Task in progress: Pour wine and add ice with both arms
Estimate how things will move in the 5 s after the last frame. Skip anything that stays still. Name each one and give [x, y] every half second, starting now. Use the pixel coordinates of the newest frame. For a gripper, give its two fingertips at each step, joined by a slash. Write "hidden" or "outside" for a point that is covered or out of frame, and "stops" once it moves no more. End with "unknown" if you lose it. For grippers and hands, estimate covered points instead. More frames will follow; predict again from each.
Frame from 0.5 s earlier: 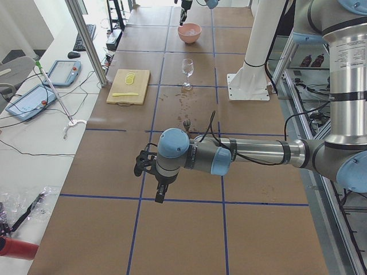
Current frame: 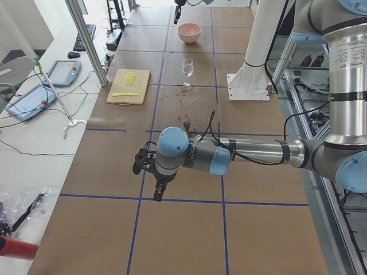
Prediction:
clear ice cube: [175, 23] [179, 36] [183, 49] [185, 59] [186, 59] [187, 59] [187, 73] stops
robot's right gripper: [176, 27]/[176, 26] [181, 39]/[181, 37] [184, 56]/[184, 54] [187, 62]/[187, 60] [189, 63]/[189, 61] [190, 64]/[190, 58] [182, 52]/[182, 44] [174, 32]/[172, 24] [179, 13]/[176, 7] [190, 7]/[190, 1] [192, 10]/[193, 6]

